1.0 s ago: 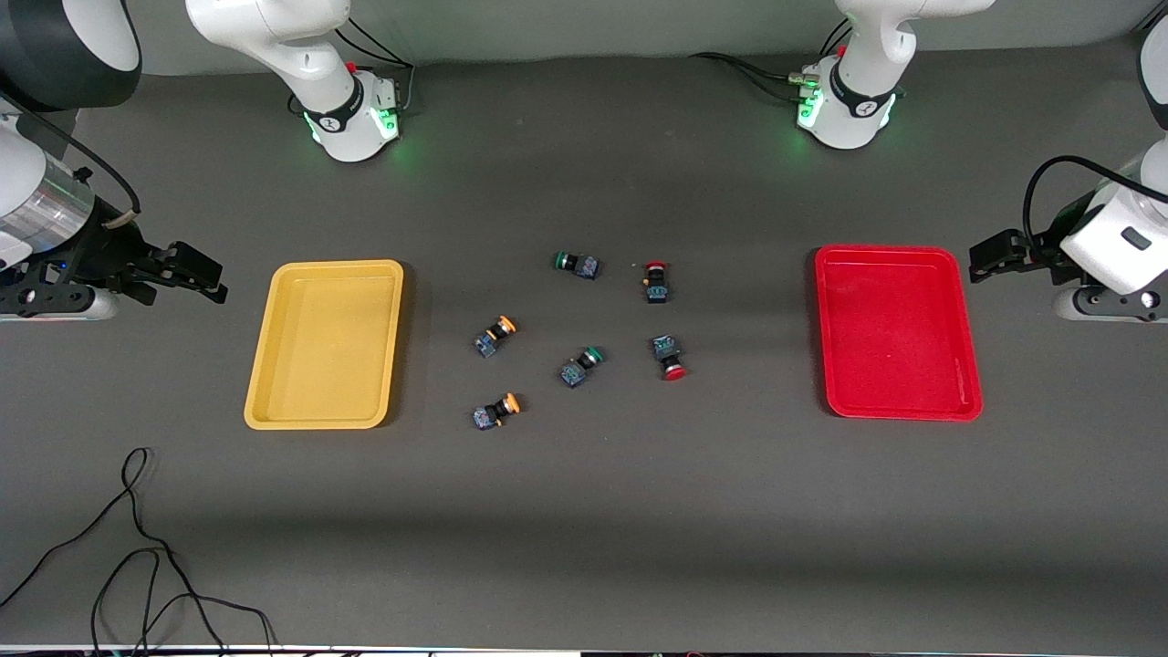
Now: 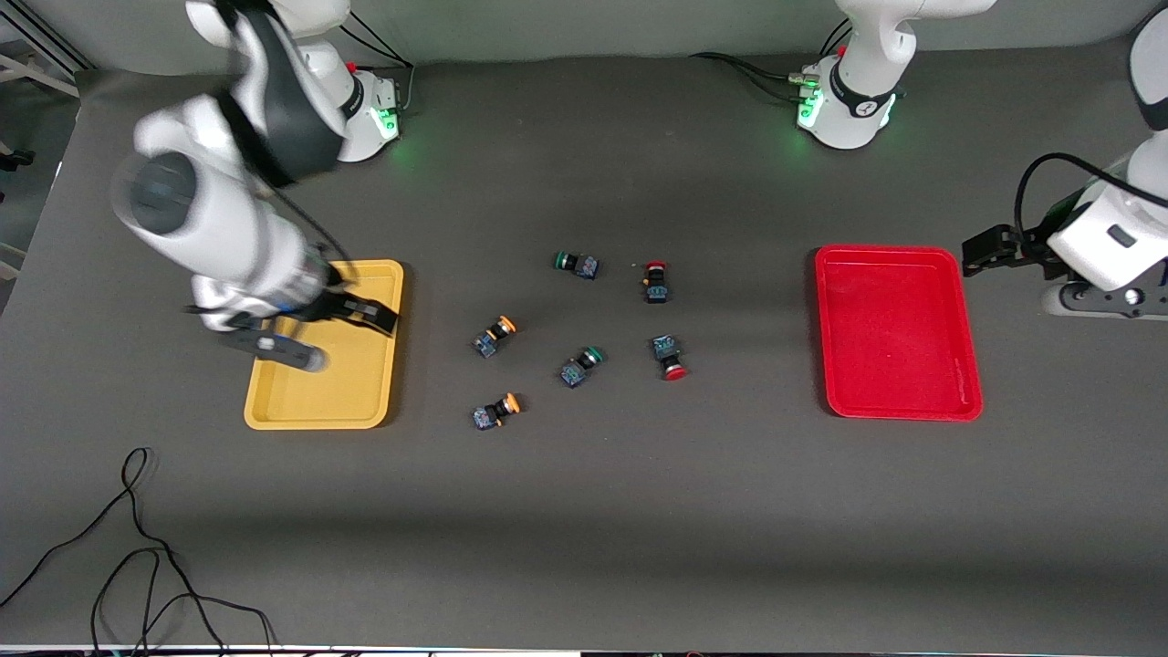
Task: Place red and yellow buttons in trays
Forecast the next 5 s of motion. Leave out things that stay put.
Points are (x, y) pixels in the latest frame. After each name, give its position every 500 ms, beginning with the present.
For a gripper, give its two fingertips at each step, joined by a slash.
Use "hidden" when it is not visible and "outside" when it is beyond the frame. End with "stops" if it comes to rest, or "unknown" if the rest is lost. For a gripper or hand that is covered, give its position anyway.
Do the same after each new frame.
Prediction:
yellow-capped push button: (495, 336) (495, 336) (494, 336) (472, 334) (380, 326) (324, 318) (334, 318) (334, 318) hidden (334, 318) (334, 318)
red-capped push button: (655, 281) (655, 281) (655, 281) (655, 281) hidden hidden hidden hidden (900, 335) (874, 339) (872, 339)
robot's left gripper: (968, 271)/(1043, 273) (836, 281)/(902, 277) (675, 251)/(734, 241) (646, 260)/(698, 253) (636, 284)/(682, 279) (646, 287)/(669, 284) (658, 306)/(678, 301) (815, 323)/(839, 317) (883, 337)/(905, 334) (865, 341)/(895, 338) (885, 344)/(942, 336)
robot's right gripper: (333, 315)/(388, 331) (444, 312)/(483, 338) (471, 323)/(502, 349) (474, 340)/(486, 350) (367, 326)/(379, 338) (318, 317)/(329, 328) (310, 320)/(339, 348) (404, 370)/(434, 405) (468, 402)/(492, 440) (481, 399)/(503, 435) (489, 410)/(499, 427)

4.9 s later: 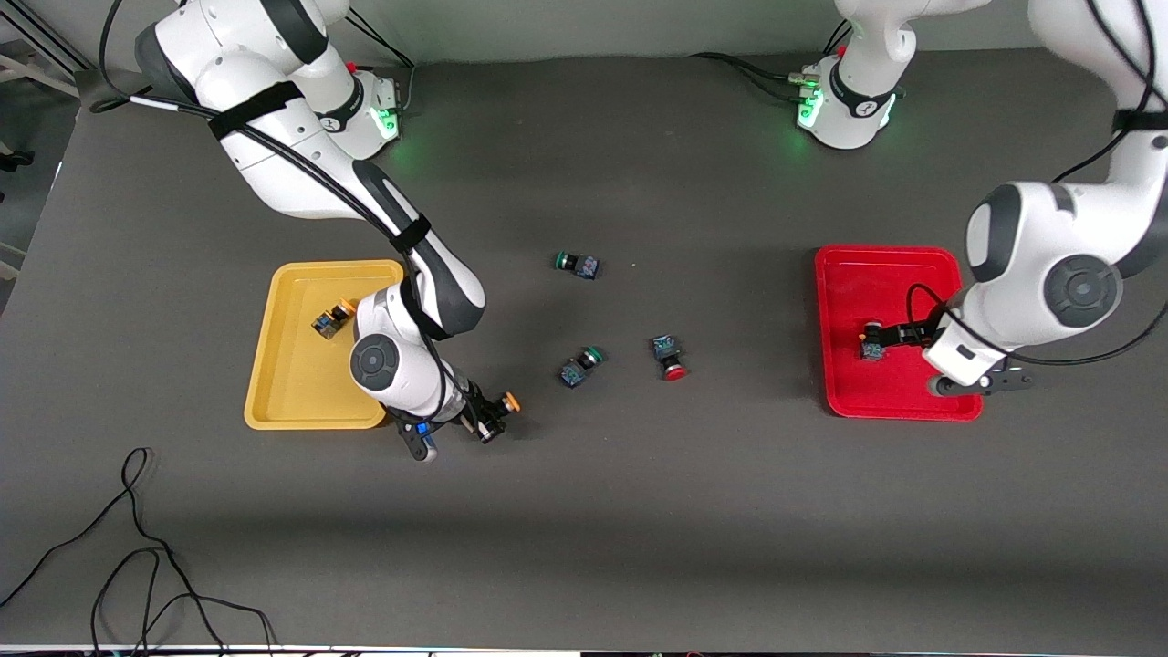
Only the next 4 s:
yellow-capped push button: (496, 411) (439, 396) (334, 388) (344, 384) stops
red-capped push button: (668, 356) (668, 356) (668, 356) hidden hidden hidden (924, 333) (918, 340) (916, 341)
robot's left gripper: (888, 342)/(943, 335) (767, 351)/(822, 333) (658, 359)/(704, 339) (651, 360)/(683, 347) (661, 369)/(681, 360) (804, 347)/(829, 340) (928, 333)/(952, 333) (914, 339)/(954, 341) (978, 310)/(1040, 316)
robot's right gripper: (488, 408)/(500, 427) (429, 398)/(443, 416) (332, 382)/(346, 397) (306, 377)/(339, 409) (206, 339)/(259, 352) (164, 301)/(227, 303) (161, 285)/(226, 281) (141, 284)/(207, 280) (143, 286)/(210, 280)

